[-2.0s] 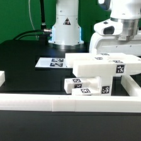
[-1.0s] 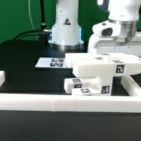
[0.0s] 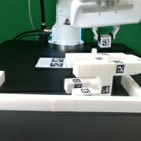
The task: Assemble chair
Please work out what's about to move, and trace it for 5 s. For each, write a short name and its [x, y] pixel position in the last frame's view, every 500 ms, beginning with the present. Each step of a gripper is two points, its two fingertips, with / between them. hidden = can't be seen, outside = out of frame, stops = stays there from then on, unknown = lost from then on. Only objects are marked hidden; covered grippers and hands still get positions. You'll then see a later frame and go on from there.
white cube nut with markers: [105, 41] [104, 41] [106, 32] [102, 34] [101, 37] [106, 45] [106, 49] [106, 51] [104, 52] [102, 52] [102, 52]
gripper: [100, 40]/[109, 40] [100, 40]/[109, 39] [100, 31]/[111, 30] [96, 31]/[107, 30] [95, 36]/[106, 34] [100, 42]/[110, 41] [102, 48]/[111, 46] [101, 50]/[110, 48] [98, 51]/[112, 49] [94, 52]/[115, 47] [87, 42]/[108, 38]

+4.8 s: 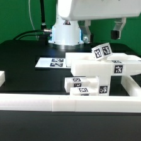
white cube nut with markers: [102, 52] [102, 52] [102, 52] [103, 52] [103, 52] [103, 52] [102, 52] [99, 52] [100, 52] [102, 51] [98, 50]
gripper: [92, 43]/[114, 40] [86, 42]/[107, 39] [86, 45]/[109, 41] [92, 48]/[115, 44] [95, 46]/[118, 42] [92, 52]/[114, 49] [93, 54]/[112, 52] [98, 54]/[108, 53] [98, 54]/[108, 53] [97, 54]/[109, 53] [91, 54]/[104, 53]

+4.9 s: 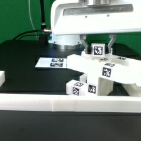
white cube nut with markers: [98, 50] [98, 50] [97, 50] [96, 50] [96, 51] [95, 51] [95, 51] [94, 52] [92, 52] [93, 53] [93, 53]
white chair assembly: [105, 72] [105, 72] [104, 72] [104, 72] [104, 72] [104, 72] [104, 72] [104, 72] [102, 73] stops
gripper: [92, 54]/[105, 53] [87, 54]/[111, 53] [87, 53]/[116, 52] [84, 53]/[106, 49] [85, 54]/[100, 49] [90, 52]/[98, 48] [88, 53]/[101, 48] [93, 53]/[102, 50] [94, 53]/[100, 51] [95, 54]/[101, 52] [95, 53]/[102, 52]

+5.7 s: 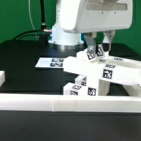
white cube nut with markers: [94, 53] [94, 53] [94, 53] [94, 53] [94, 53] [94, 53] [94, 53] [93, 54] [95, 53] [99, 53] [102, 53]
white chair assembly: [103, 74] [103, 74] [103, 74] [103, 74] [103, 74] [103, 74] [103, 74] [102, 74] [105, 75] [110, 76] [113, 77]
gripper: [95, 52]/[103, 51] [90, 53]/[107, 50] [84, 47]/[102, 44] [88, 50]/[106, 47] [85, 50]/[103, 47] [80, 50]/[100, 48] [86, 52]/[106, 49] [92, 52]/[100, 51] [91, 52]/[102, 51] [92, 52]/[106, 52] [94, 52]/[106, 52]

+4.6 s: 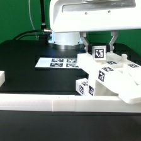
white cube nut with markers: [99, 53] [102, 53] [105, 56] [107, 66] [107, 66] [107, 66] [107, 65] [106, 59] [104, 56] [101, 54] [98, 53]
white chair assembly: [111, 77] [113, 77] [117, 81] [121, 90] [121, 90] [121, 90] [120, 89] [118, 83] [117, 80] [114, 76] [111, 74]
gripper: [93, 52]/[106, 52] [94, 52]/[106, 52] [94, 52]/[111, 53] [89, 53]/[118, 53] [88, 54]/[118, 52] [77, 53]/[106, 50] [74, 53]/[103, 50] [71, 56]/[99, 54] [71, 56]/[98, 54] [64, 57]/[91, 55] [64, 56]/[90, 54]

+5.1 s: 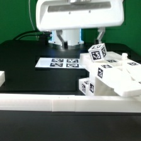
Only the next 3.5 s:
white cube nut with markers: [98, 52] [98, 52] [98, 52] [98, 52] [98, 52] [100, 52] [100, 52] [102, 53]
white chair assembly: [111, 74] [111, 74] [111, 74] [111, 74] [111, 74] [112, 74] [111, 74] [117, 76]
gripper: [66, 51]/[93, 50] [73, 37]/[101, 34] [79, 47]/[107, 43] [81, 50]/[109, 47] [86, 53]/[114, 49] [91, 52]/[108, 50] [92, 52]/[105, 50] [93, 52]/[106, 50]

